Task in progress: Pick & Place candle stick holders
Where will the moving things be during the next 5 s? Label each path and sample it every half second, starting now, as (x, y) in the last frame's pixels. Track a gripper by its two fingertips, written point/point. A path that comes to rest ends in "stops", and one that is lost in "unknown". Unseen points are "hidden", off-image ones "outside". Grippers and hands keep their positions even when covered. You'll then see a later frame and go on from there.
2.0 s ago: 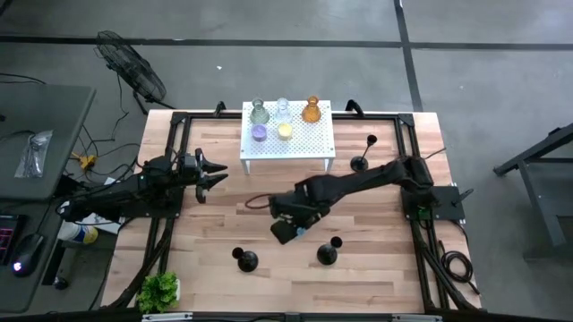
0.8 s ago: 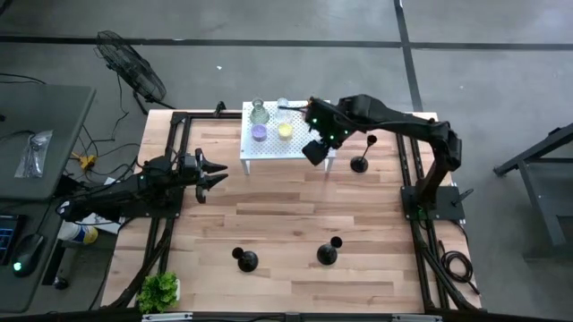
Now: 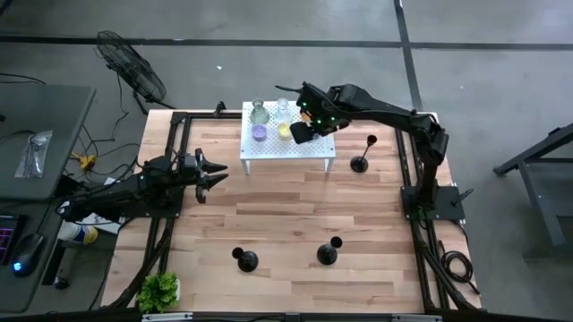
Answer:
robot's right gripper: (304, 137)/(316, 133) (307, 132)/(319, 129) (306, 130)/(319, 127) (306, 129)/(319, 127) (307, 129)/(319, 127) (305, 130)/(319, 127) (302, 127)/(316, 125) (302, 128)/(316, 124) (301, 126)/(319, 122) (309, 133)/(327, 127) (336, 136)/(356, 131)

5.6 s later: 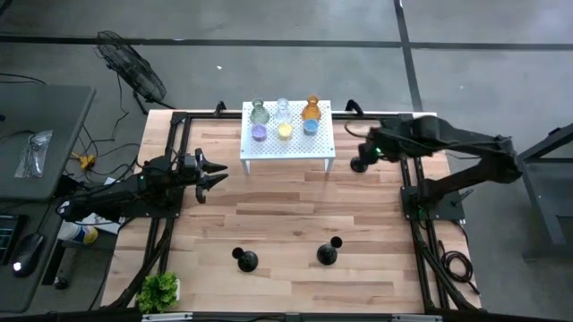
robot's right gripper: (370, 154)/(390, 150) (367, 164)/(385, 160) (353, 163)/(368, 159) (355, 157)/(372, 152) (356, 147)/(374, 144) (359, 145)/(370, 143) (362, 144)/(367, 144) (363, 145)/(364, 145) (356, 147)/(356, 147) (352, 142)/(352, 142) (359, 137)/(359, 137)

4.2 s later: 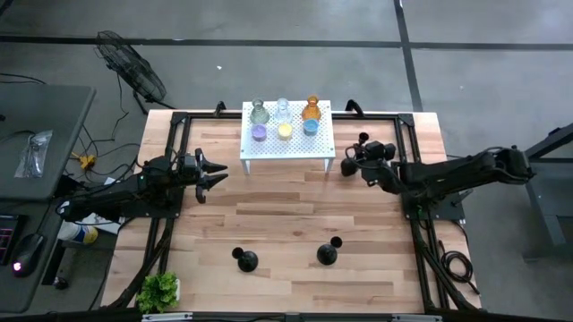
black candlestick holder: (354, 156) (359, 152) (360, 148) (346, 142) (328, 137) (318, 135) (315, 132) stops
robot's right gripper: (352, 145)/(352, 145) (357, 140)/(358, 140) (361, 134)/(361, 134) (345, 128)/(345, 128) (326, 124)/(326, 124) (314, 119)/(314, 119) stops

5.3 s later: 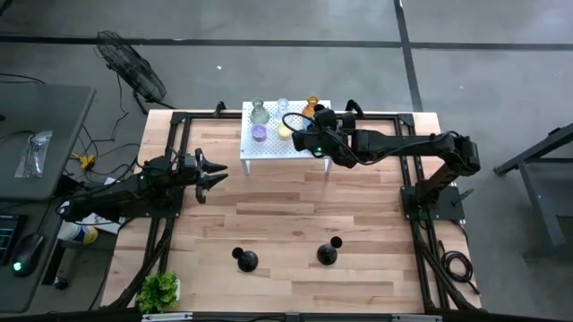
robot's right gripper: (310, 118)/(315, 117) (306, 121)/(320, 116) (309, 130)/(323, 124) (310, 152)/(322, 143) (331, 177)/(341, 166) (350, 220)/(355, 207) (352, 253)/(352, 238) (329, 258)/(329, 243) (321, 257)/(321, 244) (320, 250)/(321, 241) (321, 249)/(321, 244)

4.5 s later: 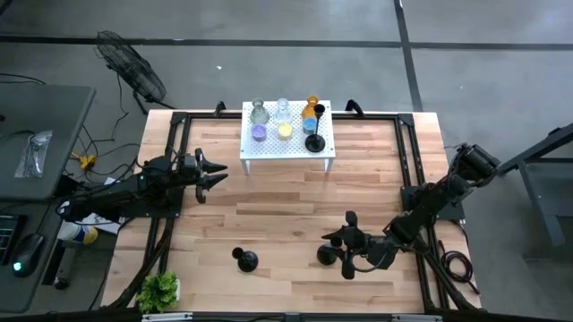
black candlestick holder: (329, 251) (329, 250) (327, 247) (311, 219) (295, 181) (288, 157) (287, 142) (287, 135) stops
robot's right gripper: (320, 250)/(321, 241) (321, 249)/(321, 244) (321, 245)/(321, 245) (300, 219)/(300, 219) (292, 164)/(292, 164) (282, 142)/(282, 142) (282, 123)/(282, 123) (284, 119)/(284, 119) stops

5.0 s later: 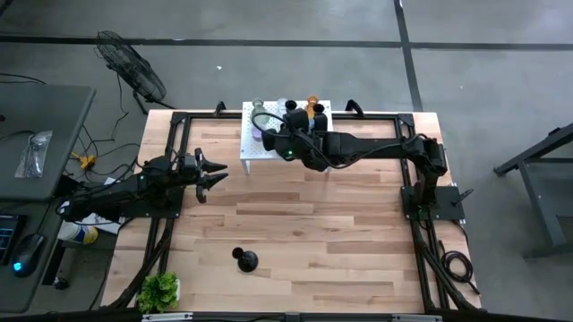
robot's right gripper: (285, 115)/(285, 115) (284, 115)/(284, 115) (286, 115)/(286, 115) (286, 114)/(287, 114) (283, 115)/(290, 113) (278, 124)/(289, 119) (276, 129)/(287, 125) (276, 131)/(286, 127) (279, 132)/(290, 128) (277, 145)/(287, 141) (281, 160)/(290, 152)

